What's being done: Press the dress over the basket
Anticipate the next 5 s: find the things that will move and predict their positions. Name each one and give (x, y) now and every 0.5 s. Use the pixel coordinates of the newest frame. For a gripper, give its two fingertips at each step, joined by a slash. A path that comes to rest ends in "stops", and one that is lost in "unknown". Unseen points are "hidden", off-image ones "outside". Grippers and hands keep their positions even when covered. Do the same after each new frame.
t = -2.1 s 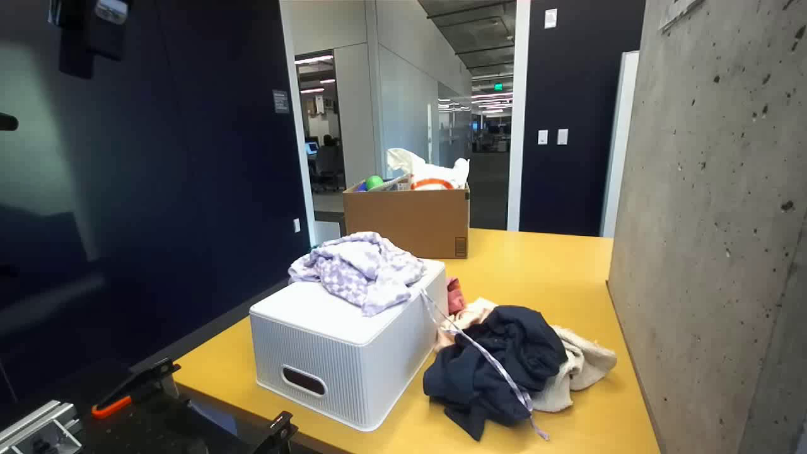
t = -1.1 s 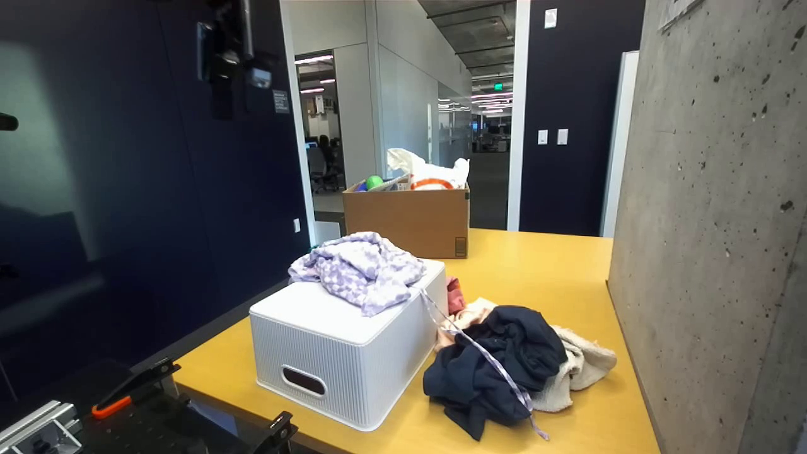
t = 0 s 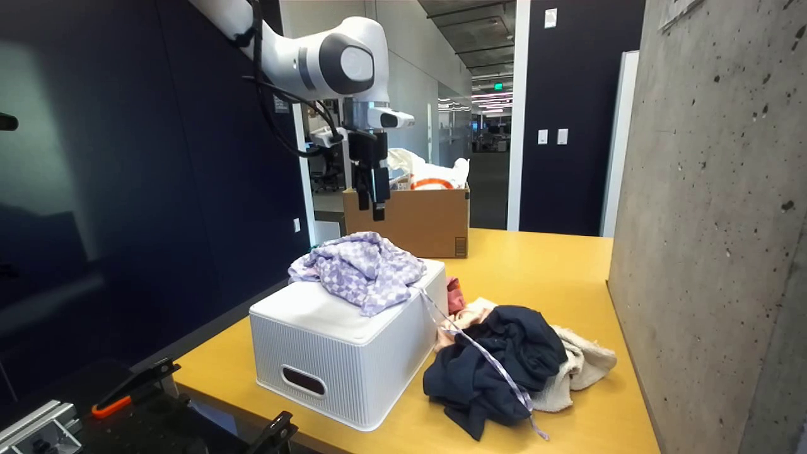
purple checkered dress: (363, 270) (363, 270) (363, 272) (364, 271) (400, 265) (409, 261) (413, 257) (398, 255) (380, 259) (370, 267) (373, 271)
gripper: (380, 220)/(366, 210) (381, 243)/(368, 233) (374, 252)/(366, 246) (378, 249)/(377, 248) (431, 231)/(430, 231) (494, 193)/(494, 192) (419, 166)/(419, 166) (353, 167)/(352, 167) (315, 170)/(314, 170) (304, 179)/(300, 177) (323, 160)/(308, 161)

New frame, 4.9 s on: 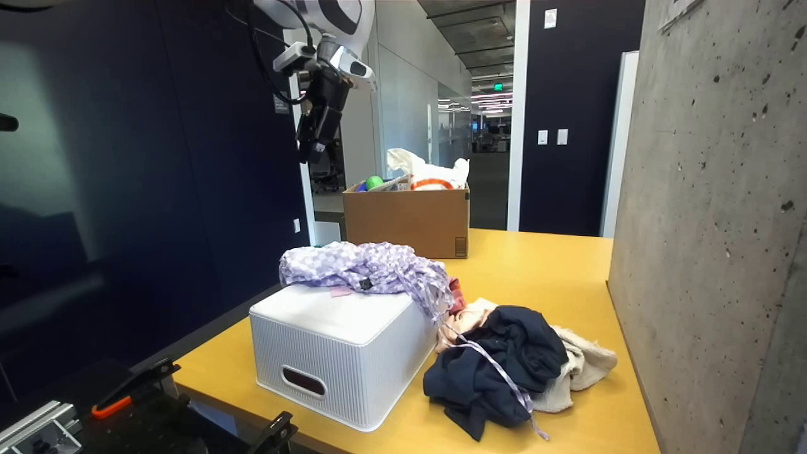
gripper: (313, 162)/(303, 162) (344, 184)/(322, 186) (345, 197)/(321, 199) (313, 184)/(298, 190) (329, 208)/(324, 208) (329, 270)/(328, 259) (343, 278)/(343, 262) (351, 280)/(350, 264) (365, 282)/(364, 266) (363, 296)/(363, 281) (363, 291)/(363, 286)

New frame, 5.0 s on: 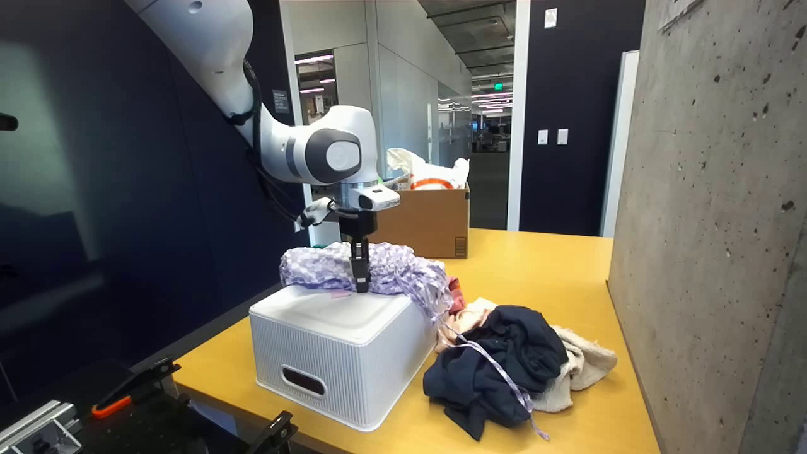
purple checkered dress: (373, 272) (358, 282) (345, 294) (333, 307) (322, 320) (307, 332) (306, 334) (306, 334) (306, 334) (308, 331) (315, 325)
gripper: (363, 291)/(363, 286) (340, 296)/(340, 295) (306, 305)/(306, 305) (317, 321)/(318, 320) (325, 326)/(332, 319) (331, 306)/(345, 290) (357, 279)/(368, 261) (386, 296)/(393, 275) (384, 299)/(390, 278) (387, 297)/(390, 287) (401, 284)/(401, 283)

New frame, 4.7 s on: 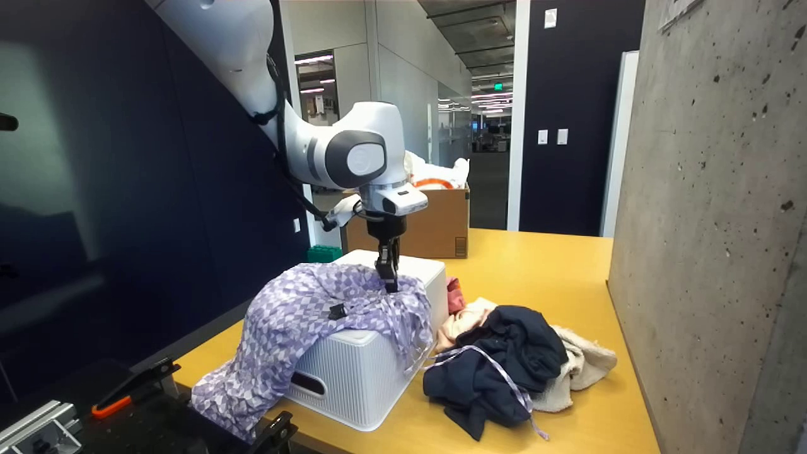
purple checkered dress: (309, 329) (320, 322) (327, 318) (333, 315) (338, 313) (342, 312) (349, 310) (357, 307) (354, 311) (349, 317) (349, 317)
gripper: (392, 291)/(393, 287) (411, 276)/(411, 275) (428, 263)/(428, 262) (439, 261)/(439, 260) (446, 258)/(446, 257) (445, 261)/(444, 261) (459, 255)/(458, 255) (469, 242)/(468, 241) (461, 239)/(455, 236) (443, 225)/(429, 217) (397, 226)/(386, 218)

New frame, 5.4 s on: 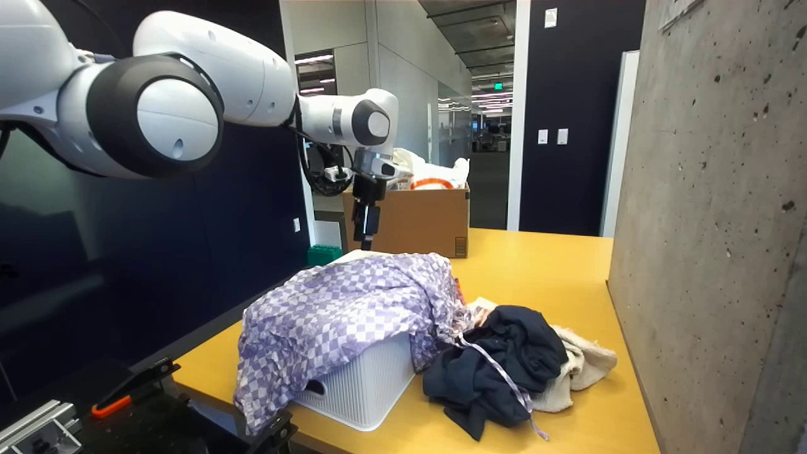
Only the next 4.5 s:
gripper: (366, 250)/(358, 241) (366, 237)/(361, 231) (361, 259)/(357, 257) (361, 274)/(358, 273) (359, 277)/(358, 277) (356, 273)/(356, 273) (358, 264)/(357, 264) (355, 260)/(354, 260) (358, 245)/(352, 246) (353, 218)/(345, 224)

